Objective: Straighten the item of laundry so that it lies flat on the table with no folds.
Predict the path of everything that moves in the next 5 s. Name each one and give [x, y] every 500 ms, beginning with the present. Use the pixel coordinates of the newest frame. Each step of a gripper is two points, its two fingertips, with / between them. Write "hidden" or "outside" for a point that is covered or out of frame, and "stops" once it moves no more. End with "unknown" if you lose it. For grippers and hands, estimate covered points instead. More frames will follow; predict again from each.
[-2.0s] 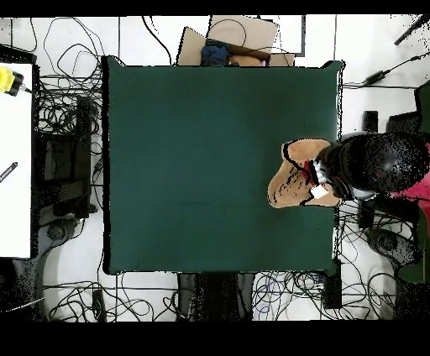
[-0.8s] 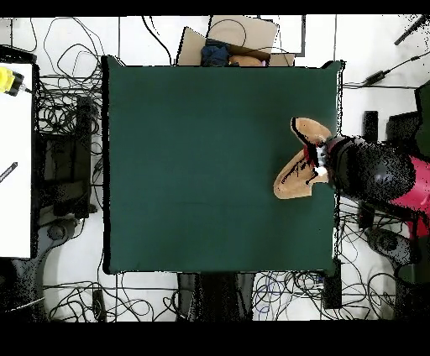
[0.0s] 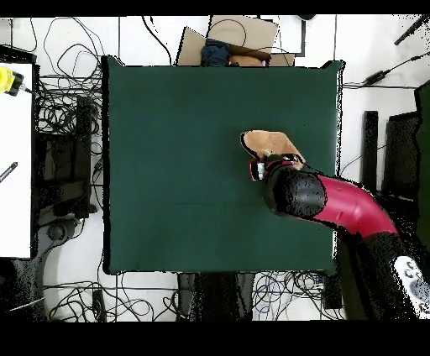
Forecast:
tan towel: [276, 166] [246, 174] [238, 176] [255, 177] stops
gripper: [259, 159]/[259, 159] [220, 168]/[220, 168] [234, 171]/[234, 171] [257, 174]/[257, 174] [259, 174]/[259, 174] [259, 174]/[260, 174] [261, 173]/[261, 173] [259, 173]/[259, 173] [244, 172]/[244, 172] [250, 173]/[251, 173] [251, 173]/[251, 173]

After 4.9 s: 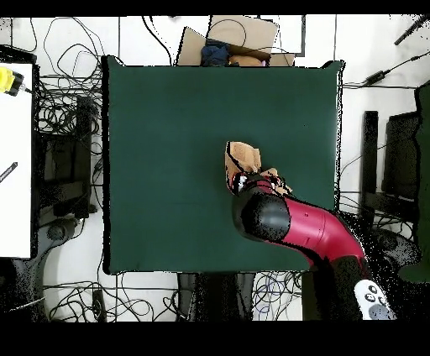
tan towel: [254, 176] [254, 176] [254, 175] [254, 175] [255, 175] [255, 175] [255, 175] [251, 176] [247, 178] stops
gripper: [251, 173]/[252, 173] [251, 172]/[252, 172] [252, 171]/[253, 171] [253, 170]/[253, 170] [254, 170]/[254, 170] [254, 170]/[254, 170] [256, 168]/[256, 168] [248, 171]/[248, 171] [229, 172]/[229, 172] [223, 174]/[223, 174] [223, 174]/[223, 174]

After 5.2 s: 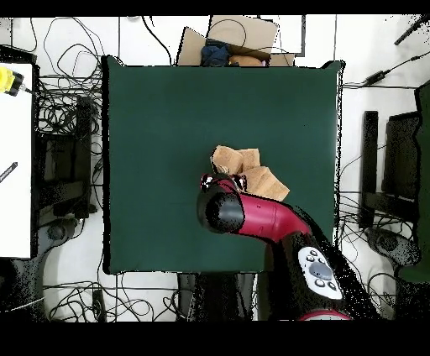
tan towel: [244, 179] [243, 178] [241, 177] [241, 177] [230, 178] [213, 178] [201, 179] stops
gripper: [220, 173]/[221, 173] [215, 169]/[215, 169] [210, 169]/[210, 169] [210, 168]/[210, 168] [200, 168]/[200, 168] [179, 170]/[179, 170] [170, 169]/[170, 169] [180, 177]/[181, 177] [181, 177]/[181, 177] [178, 177]/[184, 178] [173, 177]/[187, 180]

